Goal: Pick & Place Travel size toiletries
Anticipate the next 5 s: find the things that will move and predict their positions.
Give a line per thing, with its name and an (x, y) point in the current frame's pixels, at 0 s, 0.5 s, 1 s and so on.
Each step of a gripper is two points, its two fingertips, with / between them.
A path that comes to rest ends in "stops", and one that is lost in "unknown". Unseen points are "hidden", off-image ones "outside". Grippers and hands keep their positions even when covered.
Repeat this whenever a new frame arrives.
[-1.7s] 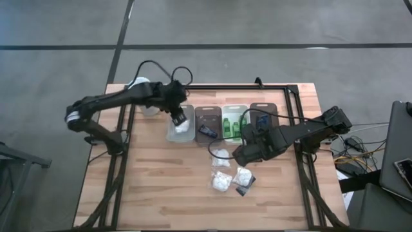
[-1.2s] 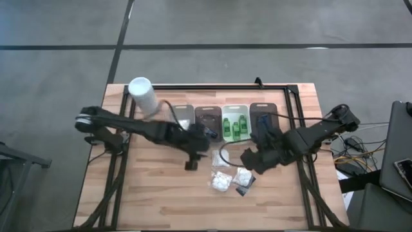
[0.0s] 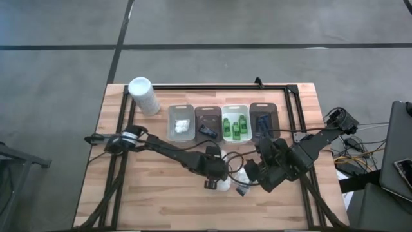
white plastic-wrapped packet: (219, 158) (209, 162) (203, 165) (201, 166) (201, 166) (201, 166) (203, 166) hidden hidden hidden hidden
robot's left gripper: (219, 165)/(219, 172) (204, 170)/(204, 177) (203, 175)/(204, 180) (202, 175)/(202, 179) (204, 176)/(205, 186) (205, 170)/(206, 181) (207, 172)/(207, 174) (201, 165)/(201, 165) (183, 119)/(183, 119) (181, 125)/(182, 126) (181, 122)/(182, 130)
robot's right gripper: (247, 160)/(261, 150) (247, 159)/(260, 149) (246, 160)/(259, 150) (246, 160)/(259, 150) (246, 160)/(259, 150) (246, 160)/(260, 150) (248, 161)/(261, 151) (249, 163)/(261, 152) (248, 162)/(260, 150) (249, 165)/(261, 153) (249, 170)/(260, 158)

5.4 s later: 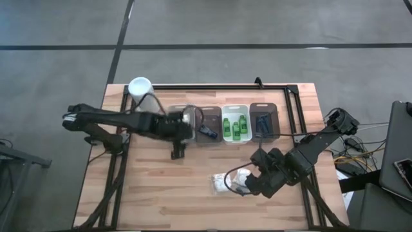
white plastic-wrapped packet: (222, 182) (222, 182) (221, 181) (210, 179) hidden (206, 180) (203, 181) stops
robot's left gripper: (189, 133)/(189, 143) (216, 174)/(215, 184) (226, 183)/(225, 193) (207, 179)/(204, 188) (215, 167)/(214, 177) (212, 165)/(211, 175) (203, 169)/(201, 178) (206, 167)/(205, 177) (209, 164)/(208, 174) (207, 171)/(206, 181) (206, 174)/(205, 184)
robot's right gripper: (248, 177)/(258, 165) (257, 193)/(268, 183) (258, 194)/(270, 185) (258, 193)/(269, 183) (255, 195)/(267, 187) (252, 195)/(264, 186) (248, 190)/(261, 182) (248, 190)/(260, 181) (248, 191)/(260, 182) (246, 193)/(258, 184) (243, 197)/(255, 188)

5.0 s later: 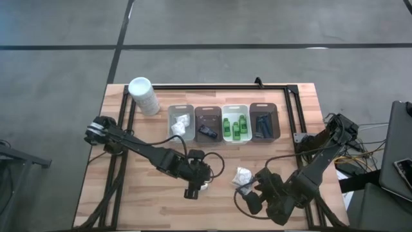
white plastic-wrapped packet: (201, 181) (201, 181) (201, 181) (200, 181) (198, 181) (198, 183) (193, 169) (186, 121) (181, 127) (180, 130) hidden
robot's left gripper: (206, 174)/(205, 184) (196, 172)/(196, 182) (199, 166)/(197, 175) (197, 170)/(195, 179) (195, 173)/(193, 180) (196, 180)/(196, 181) (189, 165)/(189, 166) (178, 116)/(178, 116) (178, 122)/(179, 123) (175, 118)/(180, 119) (181, 115)/(186, 118)
robot's right gripper: (243, 197)/(255, 188) (241, 200)/(252, 190) (239, 197)/(251, 187) (239, 195)/(250, 186) (240, 194)/(251, 185) (240, 194)/(252, 185) (236, 192)/(246, 180) (239, 179)/(251, 168) (240, 176)/(252, 166) stops

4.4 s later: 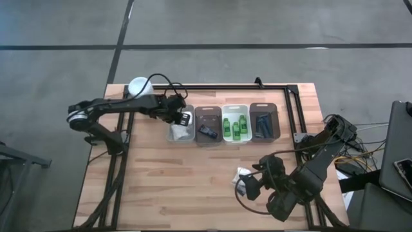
white plastic-wrapped packet: (243, 177) (243, 177) (243, 177) (243, 177) (243, 177) (243, 177) (242, 176) (242, 175) (241, 174) (239, 170) (236, 159)
robot's left gripper: (176, 119)/(180, 120) (178, 116)/(183, 118) (197, 126)/(198, 132) (202, 162)/(201, 169) (200, 161)/(200, 168) (198, 165)/(197, 172) (198, 162)/(198, 169) (199, 160)/(199, 167) (199, 160)/(199, 167) (197, 160)/(197, 167) (205, 159)/(203, 168)
robot's right gripper: (240, 175)/(252, 166) (240, 175)/(252, 166) (244, 183)/(257, 177) (249, 193)/(264, 189) (242, 194)/(256, 192) (240, 193)/(250, 193) (239, 189)/(249, 189) (240, 188)/(246, 188) (244, 185)/(244, 185) (240, 175)/(240, 175) (239, 163)/(239, 163)

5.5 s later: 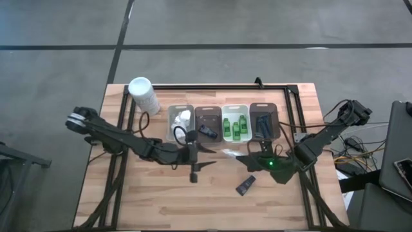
white plastic-wrapped packet: (232, 153) (232, 155) (233, 156) (233, 158) (232, 158) (232, 159) (228, 157) (212, 148) (195, 139) (182, 132) (180, 131)
robot's left gripper: (216, 152)/(216, 161) (222, 149)/(224, 162) (224, 149)/(224, 161) (225, 151)/(224, 159) (225, 153)/(224, 158) (225, 156)/(225, 159) (220, 156)/(220, 156) (183, 129)/(183, 129) (174, 126)/(174, 126) (174, 133)/(174, 133) (172, 121)/(174, 125)

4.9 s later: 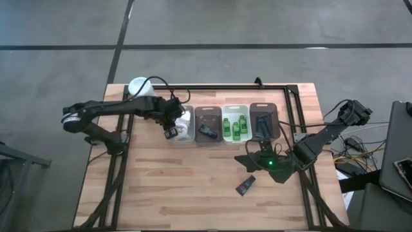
dark toiletry tube: (246, 186) (246, 186) (246, 186) (246, 186) (245, 186) (244, 186) (242, 185) (240, 185) (233, 181) (224, 173) (222, 172)
robot's left gripper: (172, 121)/(173, 125) (168, 113)/(172, 121) (183, 119)/(184, 128) (190, 116)/(191, 125) (190, 116)/(190, 126) (189, 117)/(189, 127) (188, 119)/(189, 128) (189, 130)/(189, 138) (190, 151)/(185, 161) (206, 157)/(202, 165) (218, 162)/(213, 170)
robot's right gripper: (235, 158)/(239, 157) (235, 159)/(240, 159) (252, 171)/(261, 172) (253, 191)/(257, 180) (258, 190)/(251, 177) (252, 185)/(246, 175) (253, 186)/(250, 179) (250, 191)/(250, 186) (241, 189)/(242, 185) (231, 180)/(232, 176) (229, 179)/(231, 175)

